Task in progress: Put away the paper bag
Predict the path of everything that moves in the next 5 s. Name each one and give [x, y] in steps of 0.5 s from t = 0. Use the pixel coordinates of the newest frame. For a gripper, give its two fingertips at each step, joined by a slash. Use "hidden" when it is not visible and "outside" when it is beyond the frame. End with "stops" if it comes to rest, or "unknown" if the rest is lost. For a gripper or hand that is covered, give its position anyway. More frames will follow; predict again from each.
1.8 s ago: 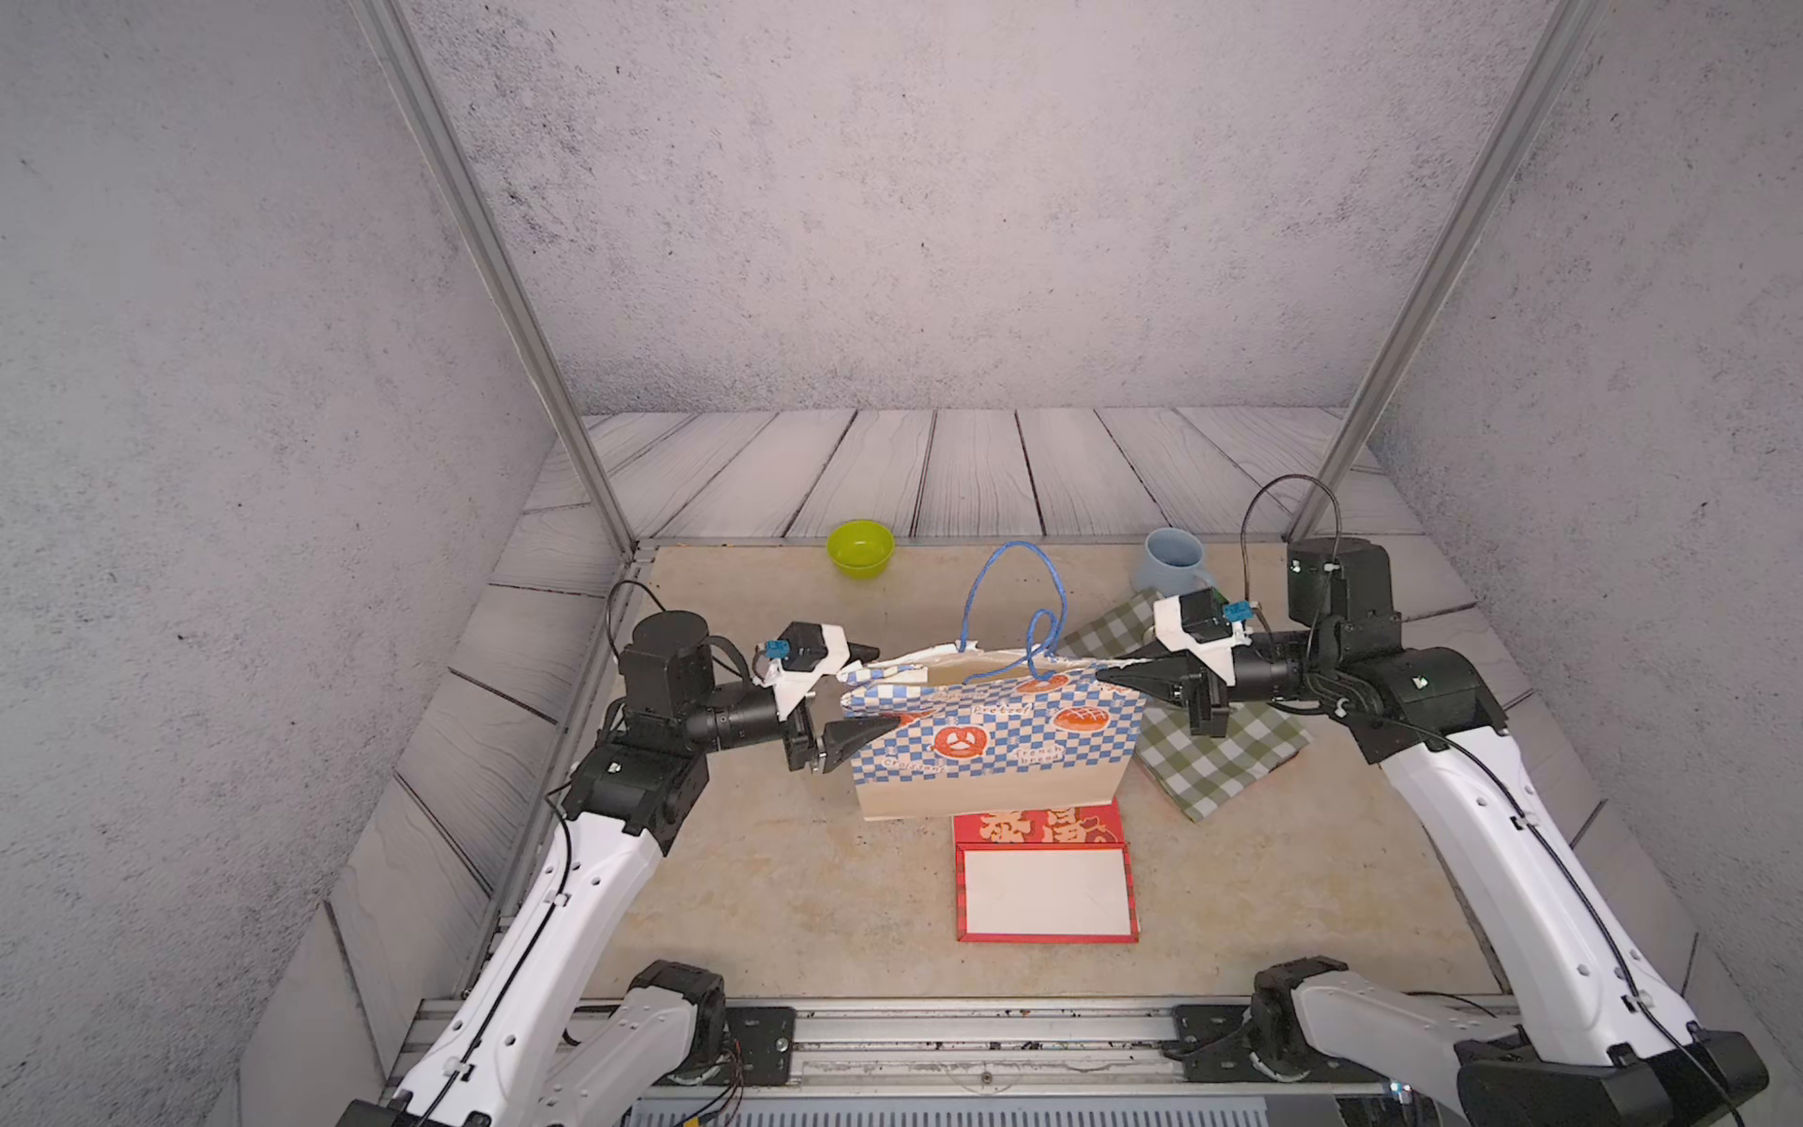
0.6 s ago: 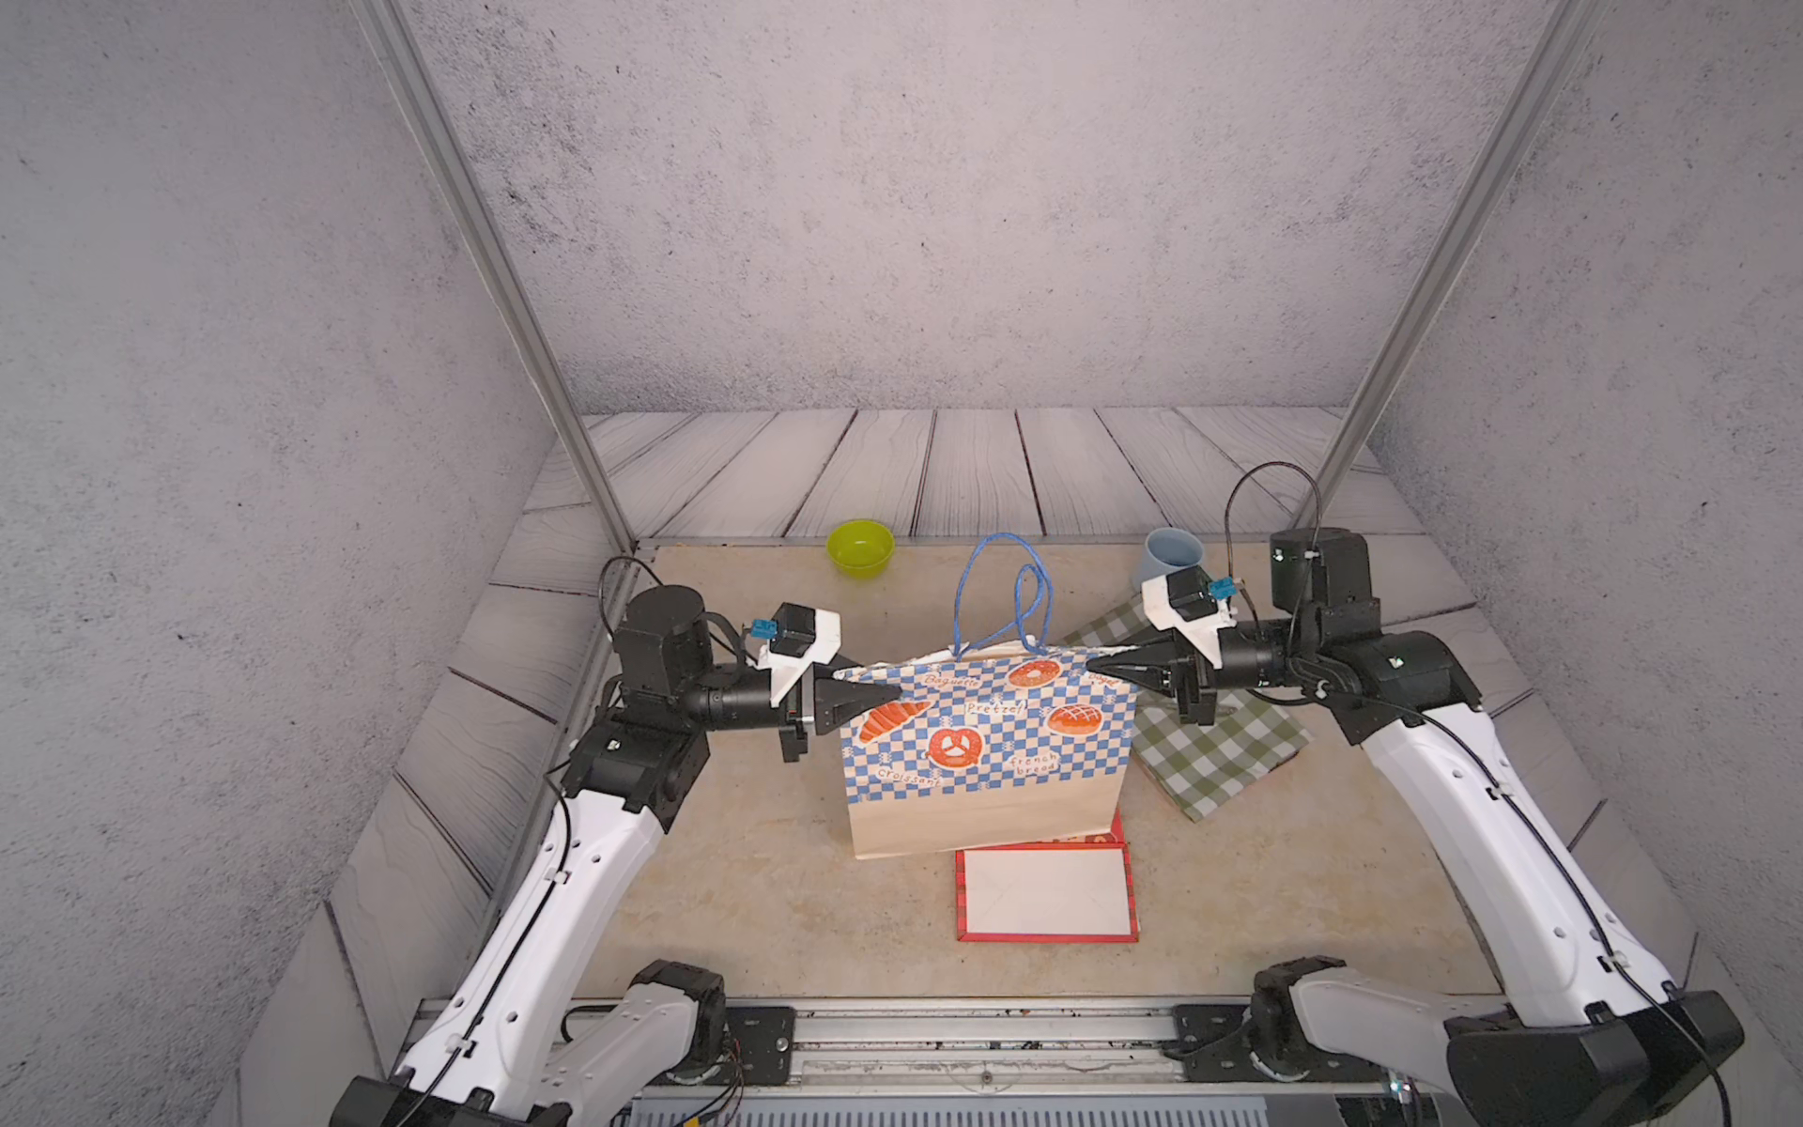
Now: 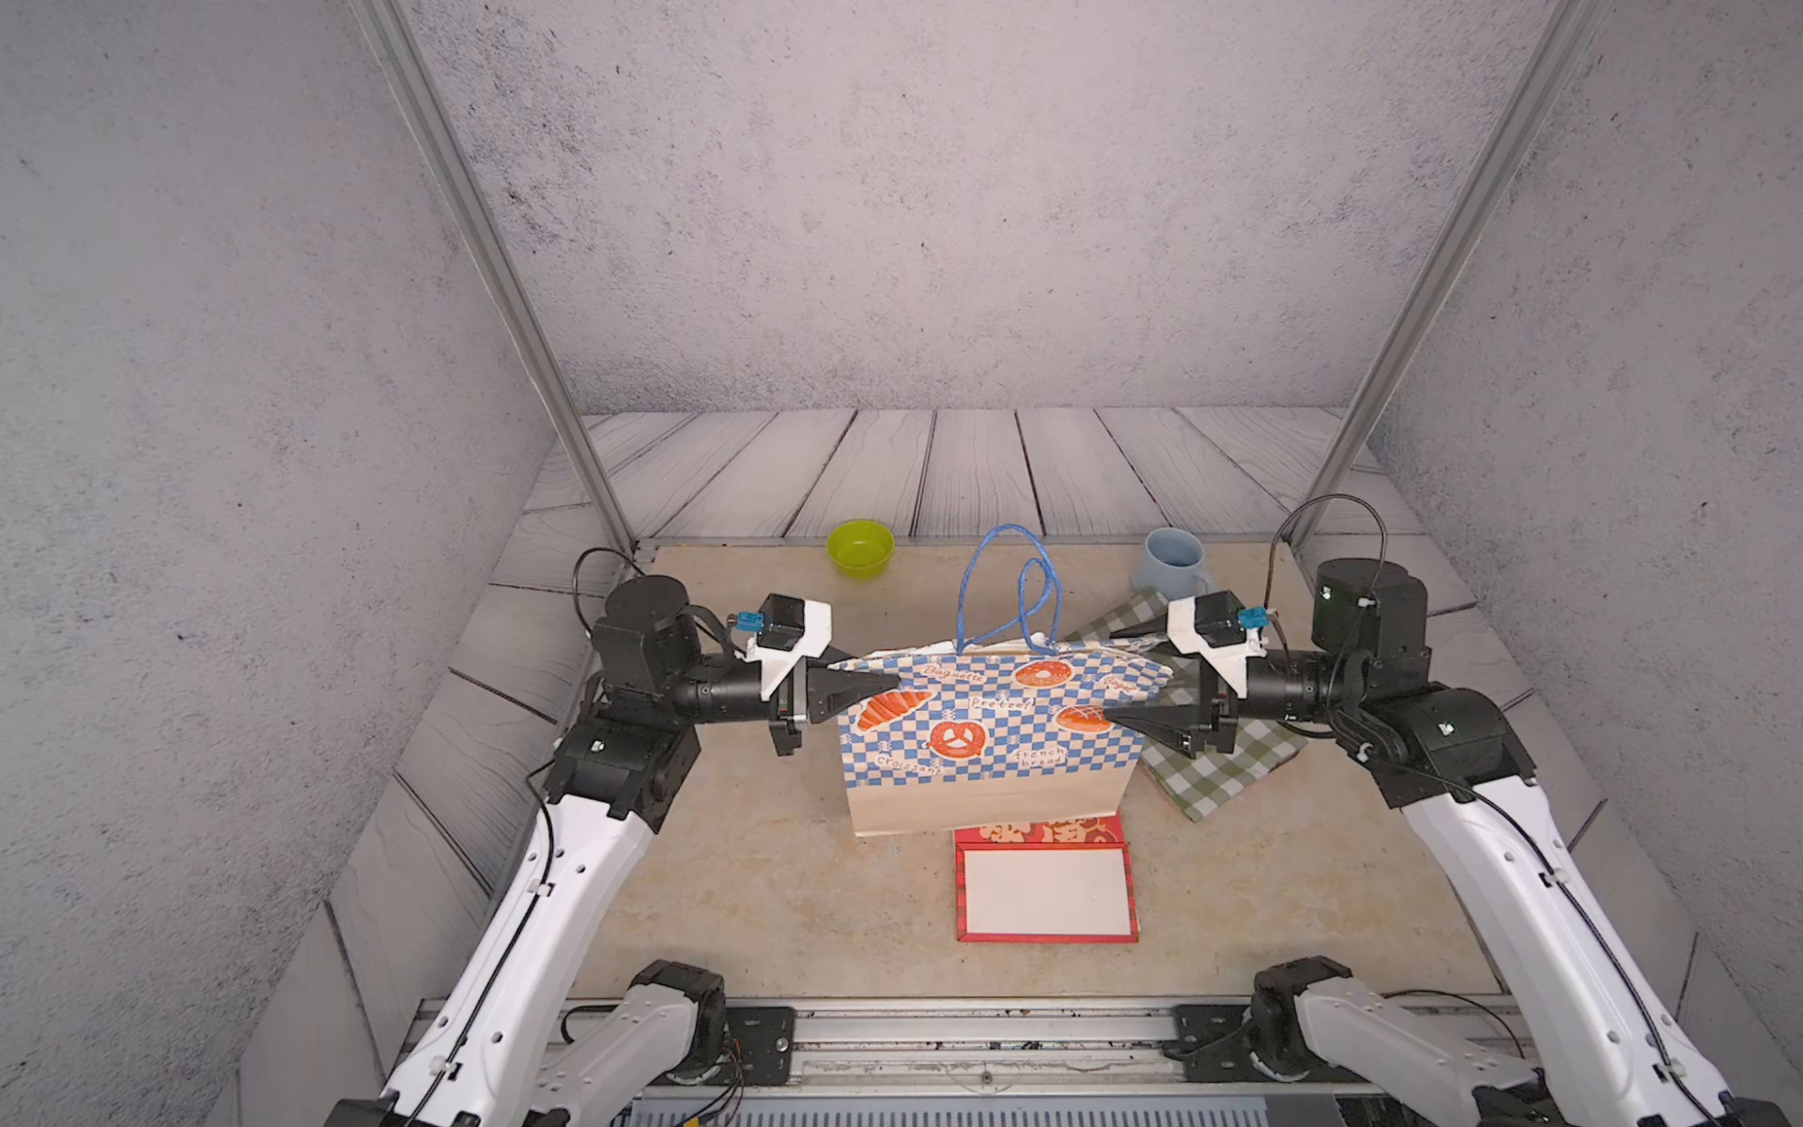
robot's left gripper: [897, 676]/[897, 679] [892, 674]/[892, 677] [890, 641]/[894, 689] [884, 623]/[903, 685] [820, 601]/[864, 673] [833, 592]/[869, 639] [892, 597]/[900, 654] [891, 613]/[893, 645] [892, 633]/[893, 635] [887, 639]/[888, 642] [898, 652]/[898, 656]
robot's right gripper: [1105, 712]/[1112, 641] [1108, 698]/[1109, 655] [1115, 661]/[1115, 650] [1118, 641]/[1118, 638] [1117, 638]/[1117, 636] [1136, 631]/[1136, 628] [1131, 632]/[1131, 629] [1132, 628]/[1132, 625] [1126, 635]/[1128, 611] [1127, 717]/[1154, 625] [1130, 740]/[1123, 655]

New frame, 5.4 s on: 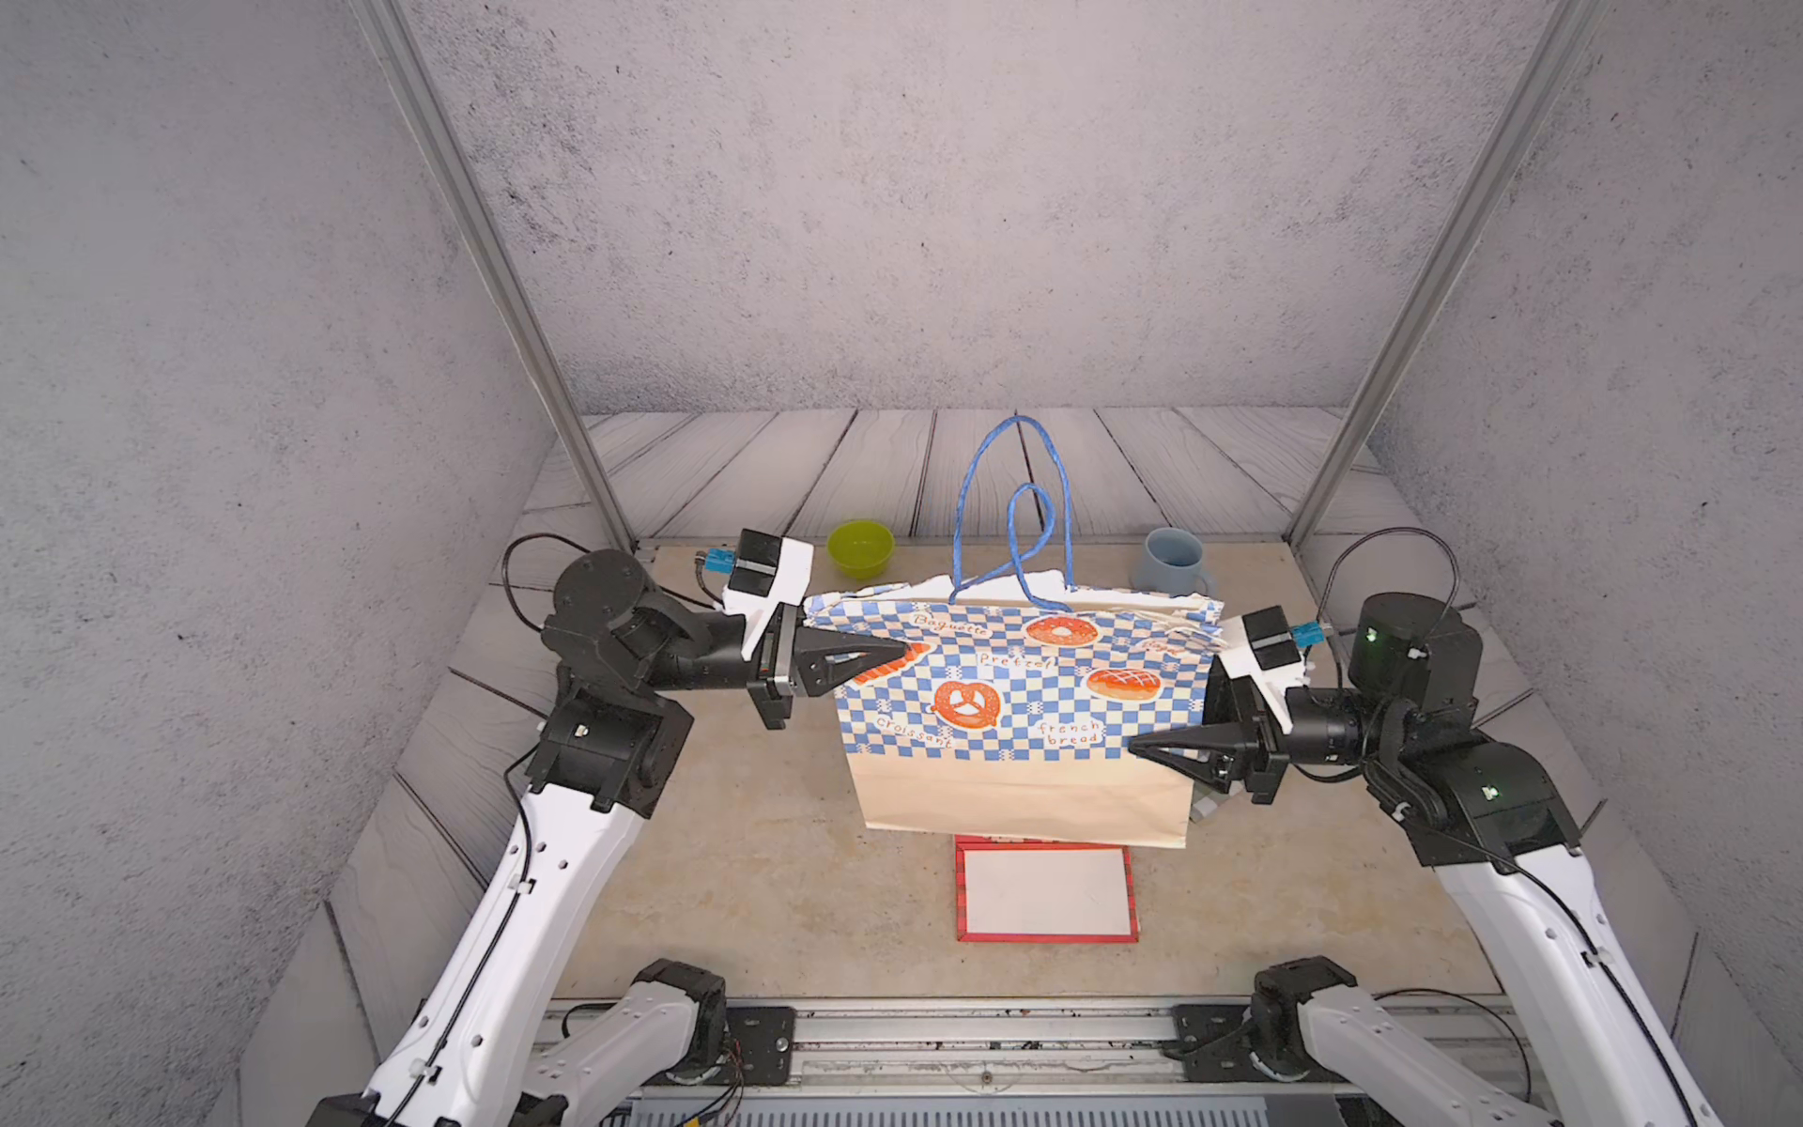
robot's right gripper: [1131, 743]/[1126, 701] [1126, 725]/[1126, 710] [1129, 747]/[1131, 695] [1137, 760]/[1147, 683] [1132, 730]/[1140, 680] [1132, 725]/[1140, 667] [1135, 668]/[1135, 666] [1131, 644]/[1131, 635] [1129, 642]/[1129, 639] [1116, 699]/[1121, 640] [1118, 678]/[1118, 675]

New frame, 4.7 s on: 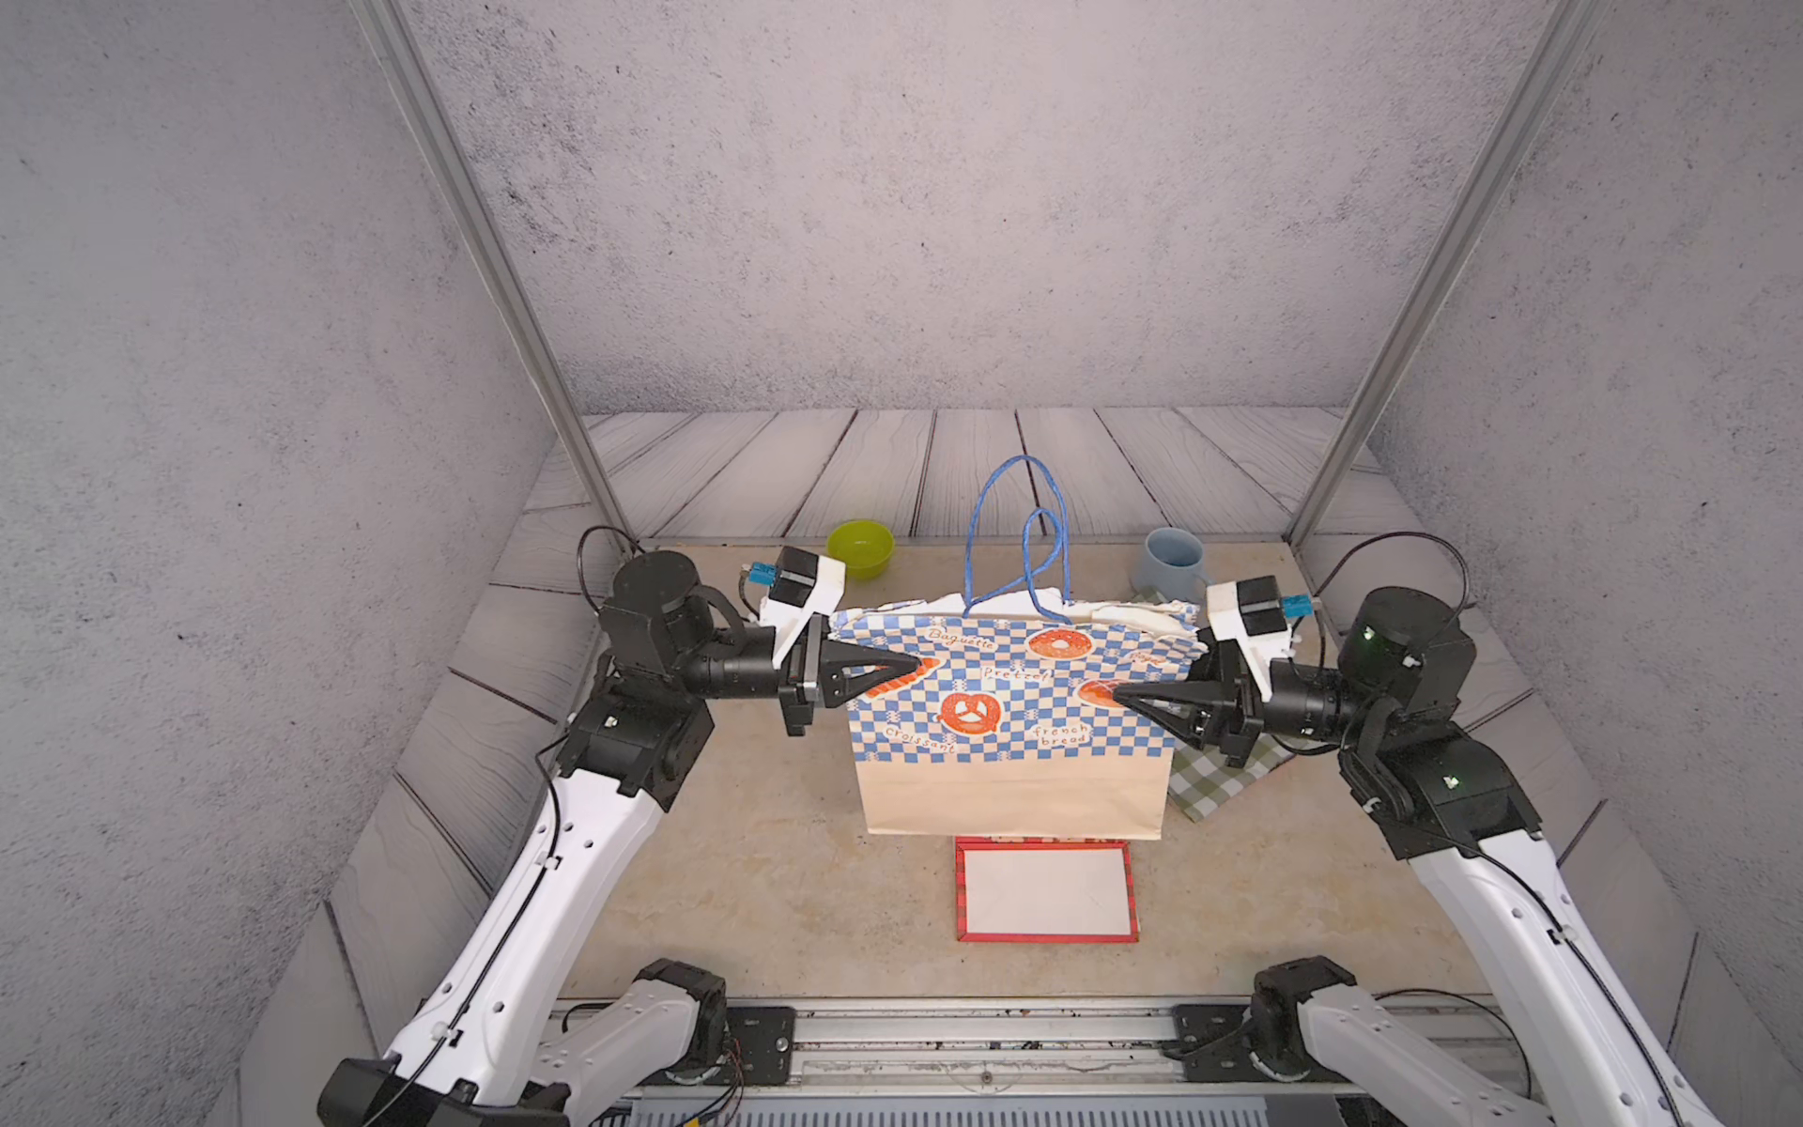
blue checkered paper bag: [1014, 718] [1015, 710] [1016, 702] [1017, 693] [1031, 658] [1020, 617] [997, 603] [953, 603] [923, 596] [903, 601] [894, 603]
robot's left gripper: [915, 659]/[915, 662] [895, 621]/[900, 666] [896, 672]/[896, 674] [895, 663]/[896, 676] [834, 571]/[881, 634] [789, 520]/[848, 532] [782, 550]/[845, 542] [758, 549]/[804, 509] [862, 591]/[909, 548] [871, 617]/[905, 579] [877, 610]/[886, 601]
robot's right gripper: [1116, 692]/[1117, 661] [1122, 668]/[1122, 665] [1125, 661]/[1125, 659] [1125, 662]/[1125, 659] [1129, 635]/[1130, 634] [1083, 595]/[1084, 595] [1047, 584]/[1048, 583] [986, 600]/[987, 598] [966, 598]/[967, 596] [934, 618]/[935, 616] [925, 621]/[926, 619]

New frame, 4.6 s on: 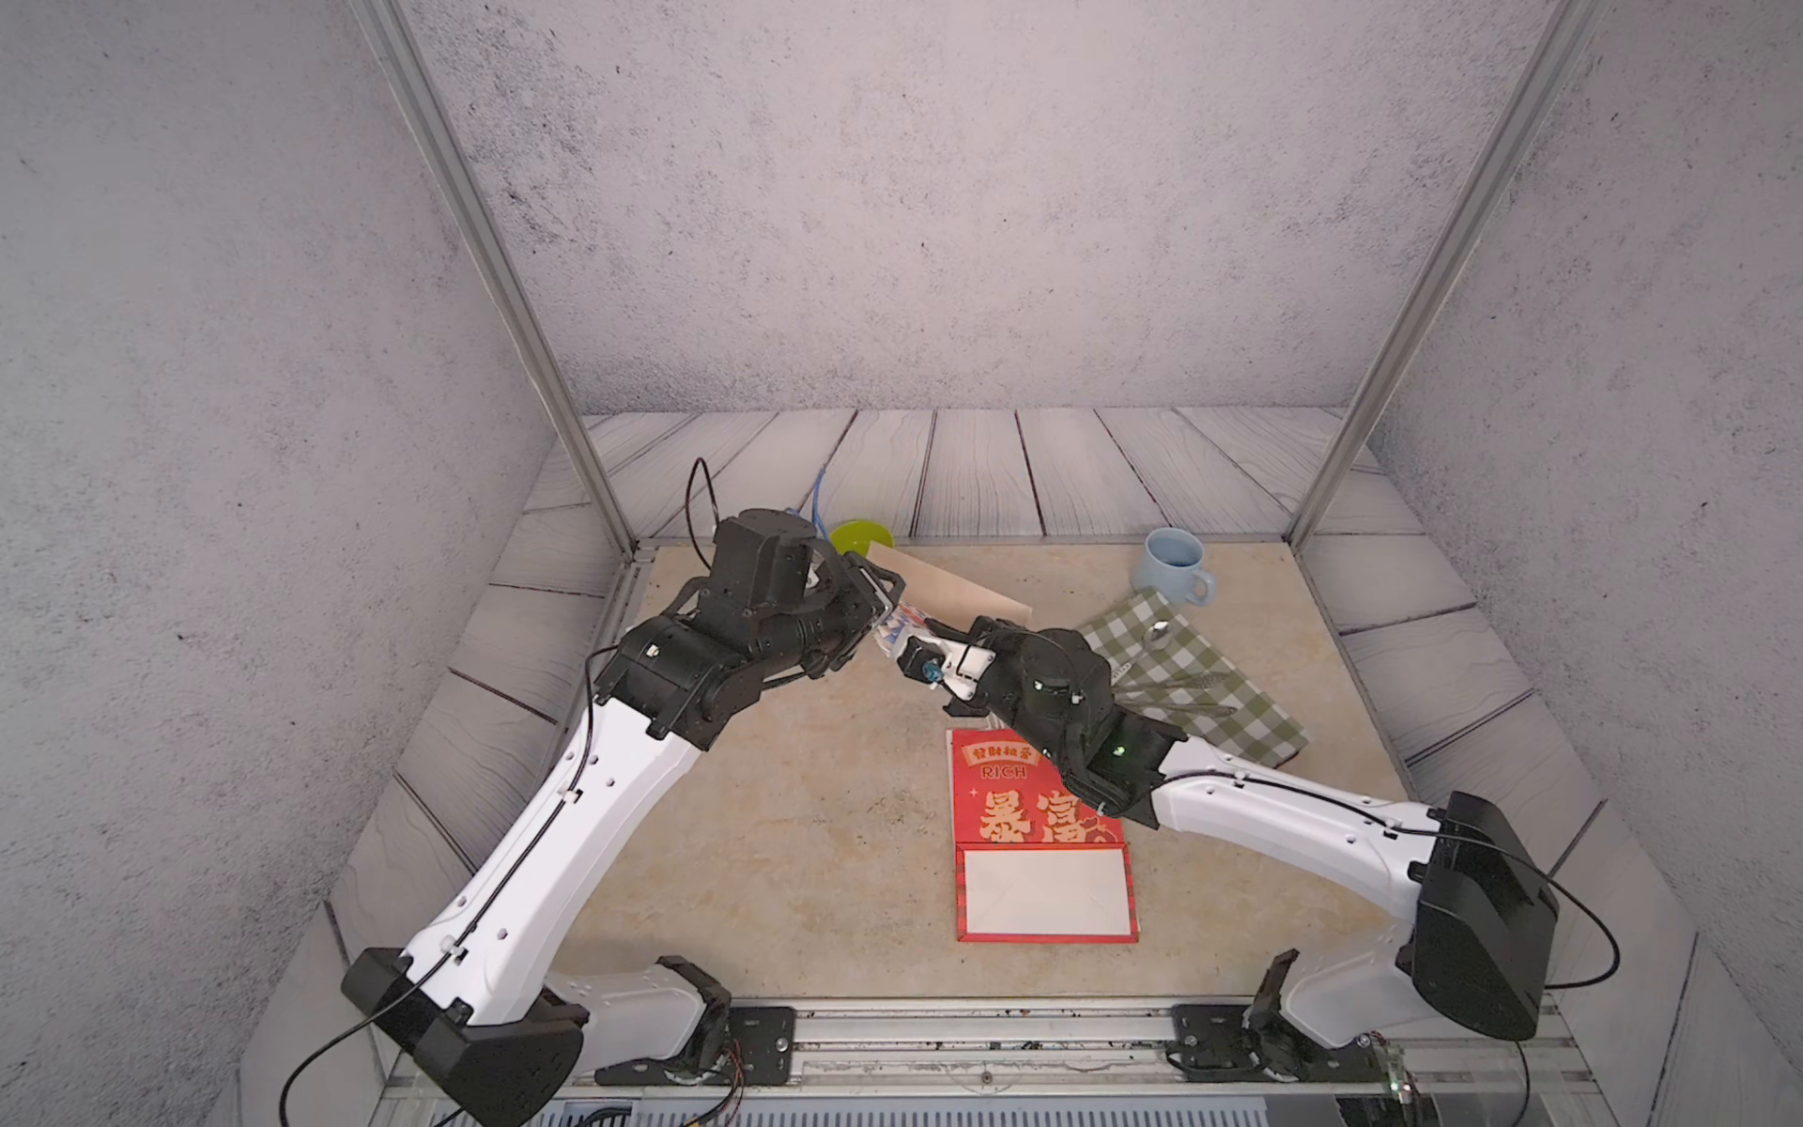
blue checkered paper bag: [899, 603] [893, 603] [887, 603] [933, 652] [979, 702] [1010, 760] [1018, 777] [1022, 772] [1016, 752] [1011, 713] [1009, 695]
robot's left gripper: [871, 616]/[901, 582] [878, 609]/[883, 604] [878, 610]/[880, 608] [908, 612]/[910, 612] [892, 668]/[893, 671] [892, 735]/[892, 738] [897, 746]/[897, 749] [902, 743]/[902, 747] [874, 666]/[895, 764] [823, 646]/[863, 729] [863, 608]/[879, 690]
robot's right gripper: [930, 622]/[931, 620] [925, 622]/[926, 620] [917, 686]/[956, 611] [1011, 675]/[1074, 610] [1120, 642]/[1177, 578] [1111, 722]/[1119, 631] [1113, 758]/[1109, 689] [1106, 742]/[1104, 718] [1103, 719]/[1103, 717] [1127, 687]/[1127, 685] [1142, 682]/[1142, 679]

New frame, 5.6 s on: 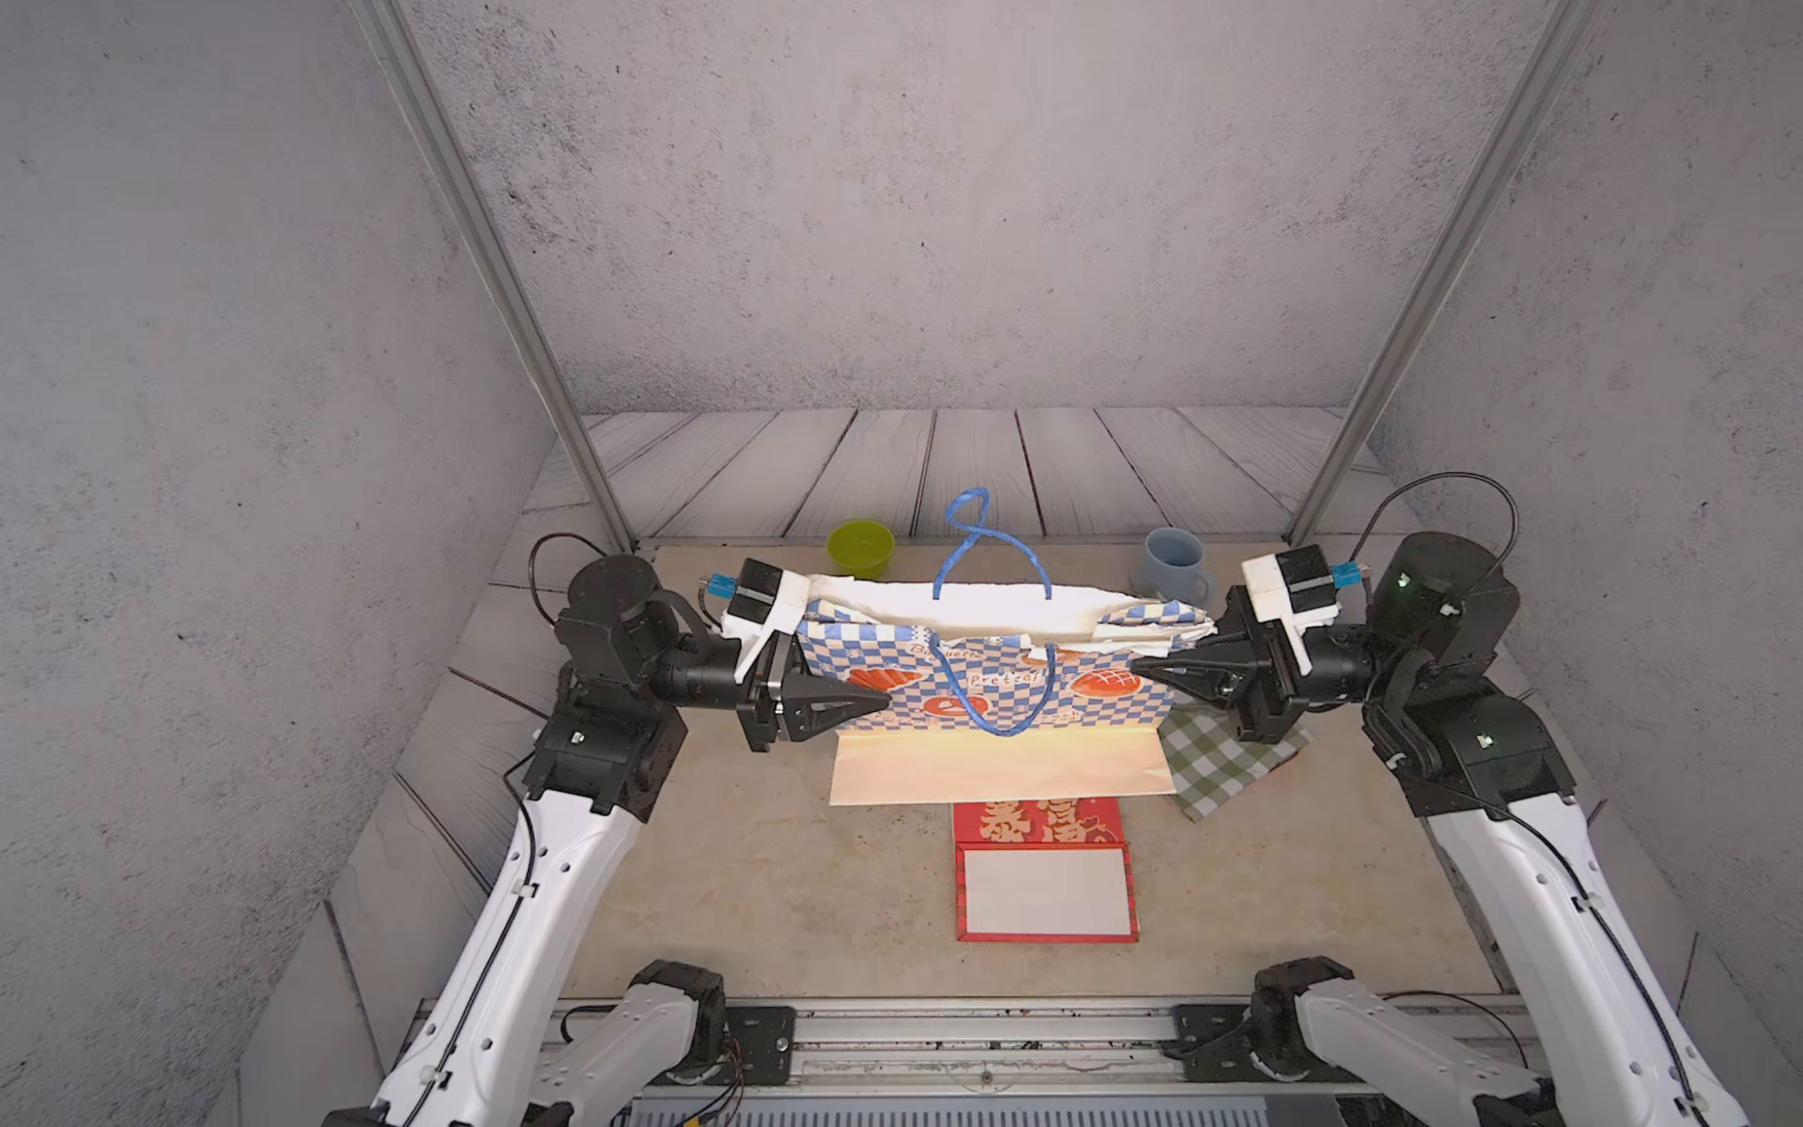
blue checkered paper bag: [1003, 693] [1004, 688] [1005, 683] [1005, 675] [1003, 654] [1004, 654] [1007, 660] [1010, 658] [1014, 659] [1027, 639] [1041, 618]
robot's left gripper: [892, 662]/[887, 699] [892, 674]/[892, 678] [893, 669]/[893, 672] [896, 658]/[896, 661] [901, 640]/[901, 643] [902, 637]/[902, 639] [904, 653]/[904, 655] [907, 656]/[907, 658] [909, 653]/[909, 656] [857, 581]/[876, 653] [858, 603]/[879, 687]
robot's right gripper: [1134, 664]/[1133, 661] [1135, 671]/[1133, 659] [1124, 701]/[1121, 664] [1124, 701]/[1121, 650] [1186, 710]/[1247, 644] [1125, 746]/[1170, 679] [1102, 720]/[1127, 644] [1104, 729]/[1105, 679] [1106, 708]/[1106, 701] [1114, 703]/[1114, 700] [1144, 681]/[1145, 678]

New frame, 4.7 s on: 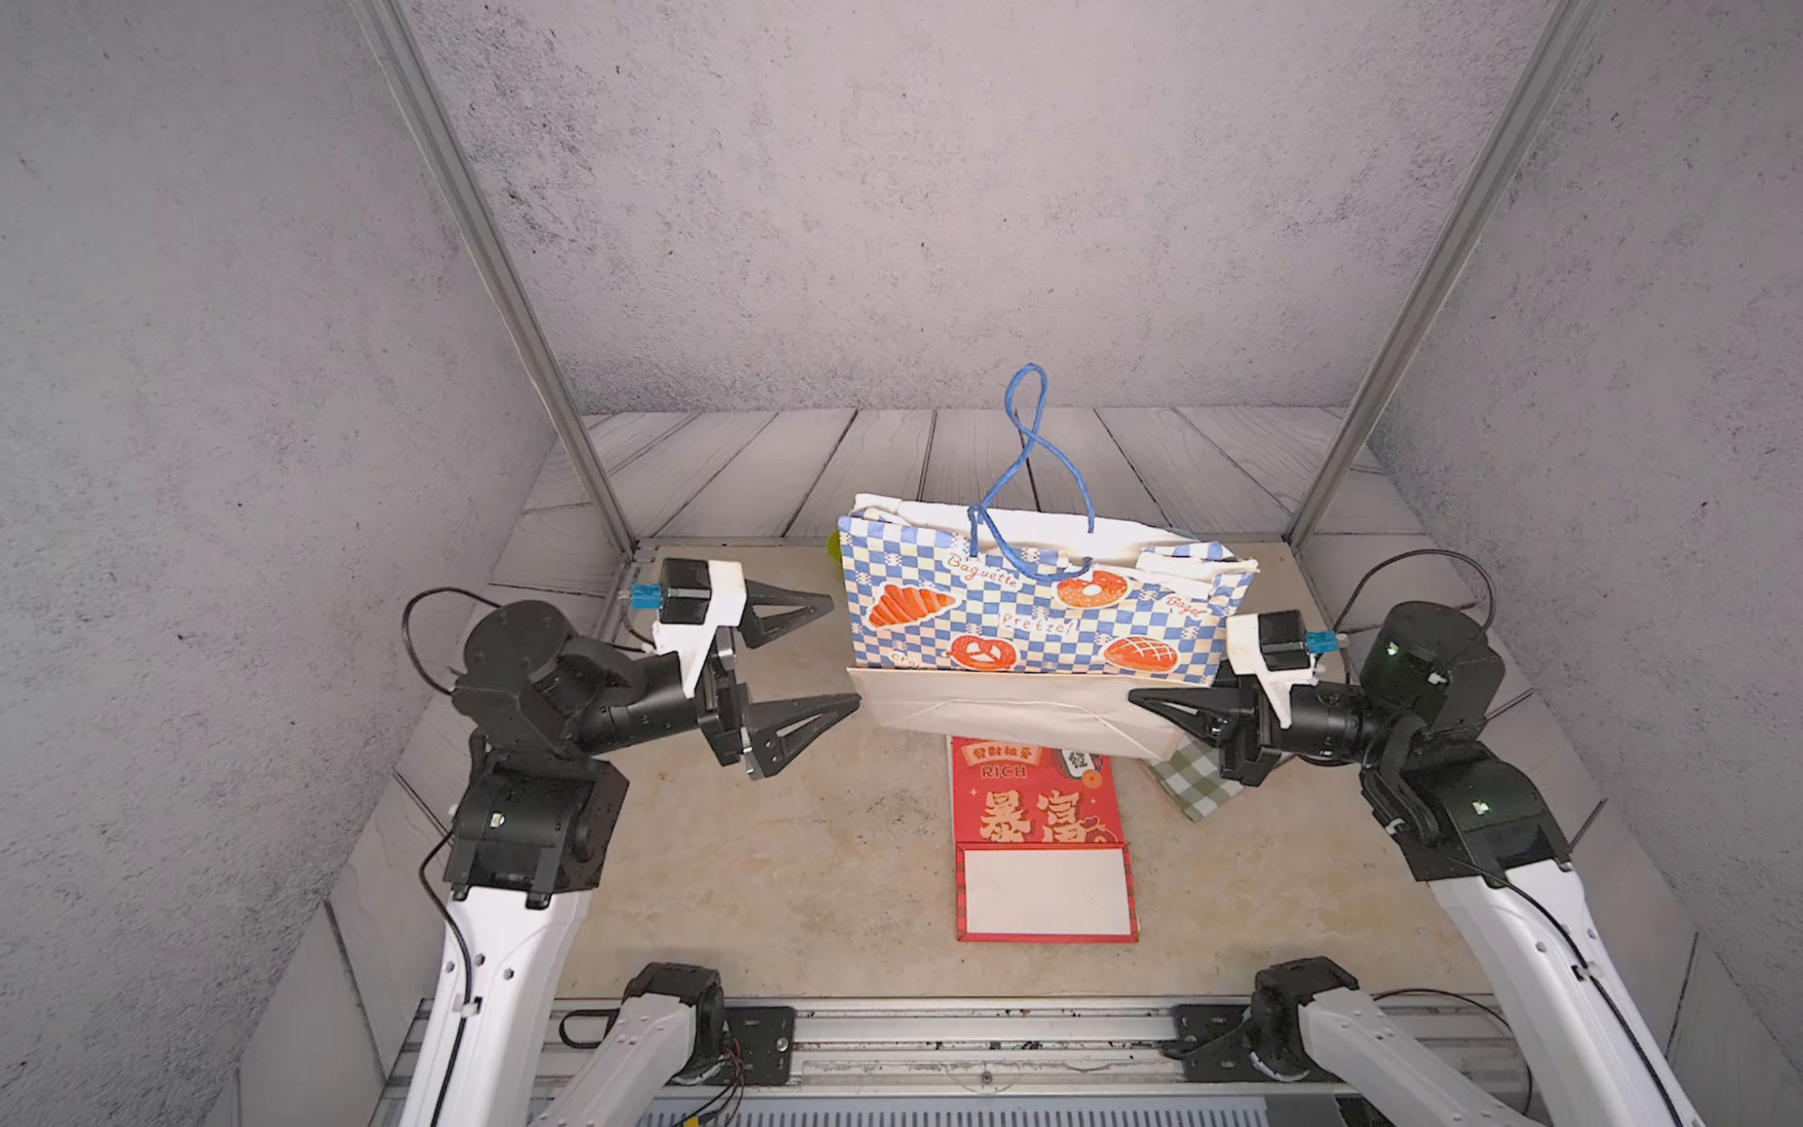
robot's left gripper: [832, 601]/[857, 692] [889, 606]/[902, 681] [913, 639]/[911, 662] [913, 620]/[909, 668] [909, 605]/[908, 650] [905, 570]/[908, 601] [895, 539]/[900, 566] [868, 582]/[892, 682] [900, 599]/[914, 678] [912, 633]/[912, 635] [909, 659]/[909, 662]
robot's right gripper: [1131, 693]/[1131, 690] [1144, 683]/[1144, 679] [1135, 679]/[1135, 675] [1135, 681]/[1135, 677] [1135, 684]/[1134, 680] [1135, 686]/[1135, 683] [1135, 691]/[1134, 688] [1144, 684]/[1144, 681] [1148, 678]/[1148, 675] [1143, 675]/[1142, 672] [1148, 662]/[1148, 645]

